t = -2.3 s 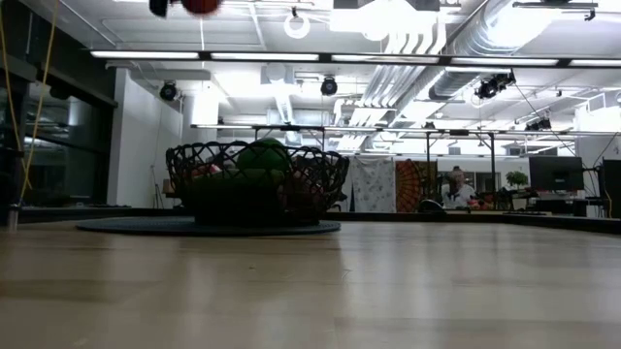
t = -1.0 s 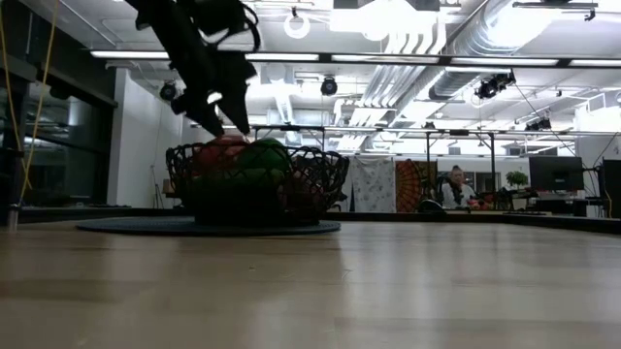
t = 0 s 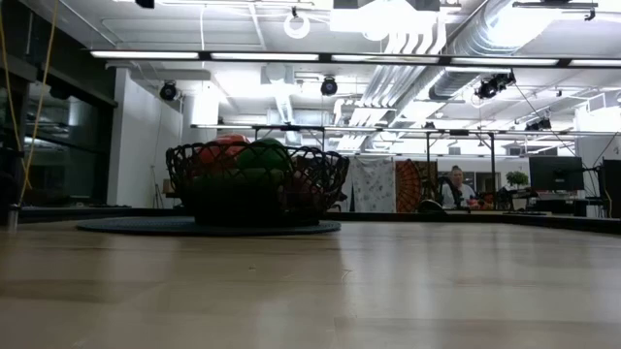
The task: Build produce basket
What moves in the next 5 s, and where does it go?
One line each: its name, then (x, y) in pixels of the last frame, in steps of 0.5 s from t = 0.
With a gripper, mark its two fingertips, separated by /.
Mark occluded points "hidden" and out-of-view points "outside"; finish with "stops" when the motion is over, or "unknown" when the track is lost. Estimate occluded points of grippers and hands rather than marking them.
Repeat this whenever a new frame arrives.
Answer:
robot's right gripper: outside outside outside/(489, 14) outside outside outside outside outside outside outside outside

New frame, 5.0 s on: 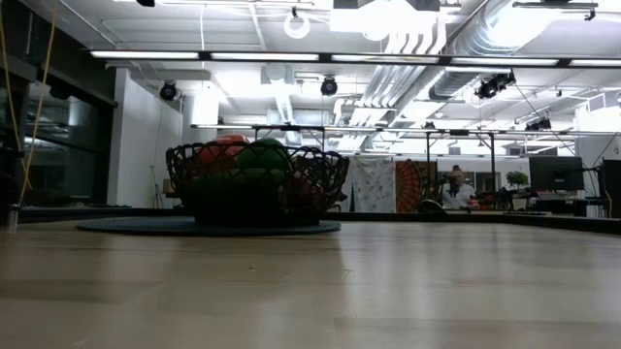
orange: hidden hidden hidden hidden (350, 1) (347, 0) (346, 0) (337, 0) (315, 65) (315, 115) (319, 141)
robot's right gripper: outside outside outside outside outside/(374, 18) outside outside outside/(349, 1) (298, 41)/(316, 58) (313, 136)/(333, 139) (318, 140)/(337, 141)

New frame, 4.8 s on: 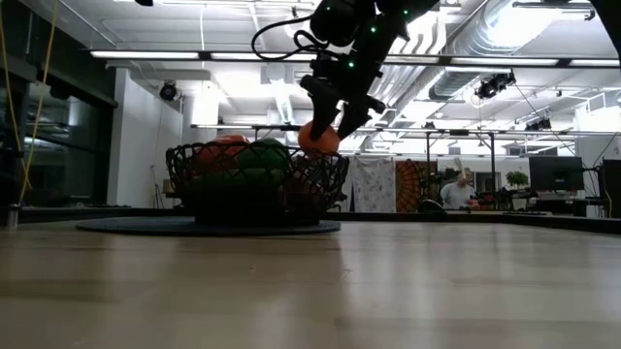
orange: (318, 140) (319, 147) (319, 168) stops
robot's right gripper: (316, 139)/(336, 141) (316, 141)/(337, 143) (333, 126)/(354, 127) (383, 15)/(392, 61) outside/(391, 13) outside/(391, 12) outside/(391, 14) outside/(395, 34) outside/(397, 41) stops

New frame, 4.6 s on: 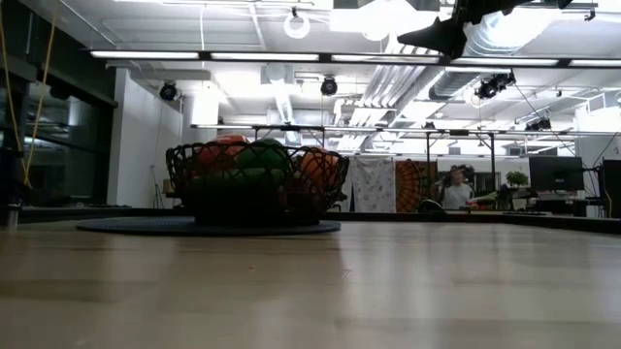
red apple: hidden hidden hidden hidden (272, 3) (281, 45) (293, 115) (299, 159) (303, 159) stops
robot's left gripper: outside outside outside outside (255, 3)/outside (259, 17)/outside (270, 117)/(291, 111) (277, 146)/(299, 141) (282, 142)/(308, 131) (271, 79)/(293, 57) outside
robot's right gripper: outside/(397, 41) outside/(398, 42) outside/(398, 44) outside/(392, 17) outside/(391, 11) outside/(391, 11) outside/(391, 14) stops

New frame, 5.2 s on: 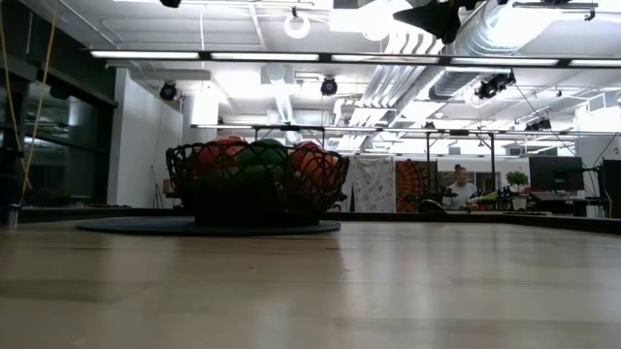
bunch of red grapes: hidden hidden hidden hidden hidden hidden hidden (55, 59) (270, 0) (262, 23) (253, 46)
robot's left gripper: outside outside outside outside outside outside outside outside outside (222, 19)/(222, 19) (227, 38)/(227, 37)

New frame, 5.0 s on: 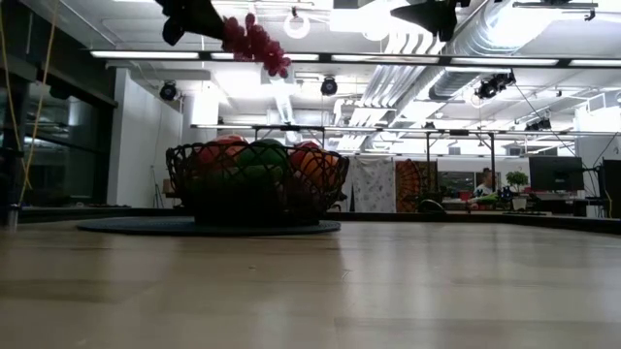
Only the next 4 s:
bunch of red grapes: (253, 46) (222, 112) (209, 135) (197, 155) stops
robot's left gripper: (227, 38)/(227, 37) (202, 99)/(202, 99) (196, 121)/(199, 120) (208, 93)/(224, 82) outside outside outside outside outside
robot's right gripper: outside/(389, 14) outside/(389, 14) outside/(389, 14) outside/(389, 14) outside/(388, 13) outside/(388, 13) outside/(388, 13) outside/(389, 14) outside

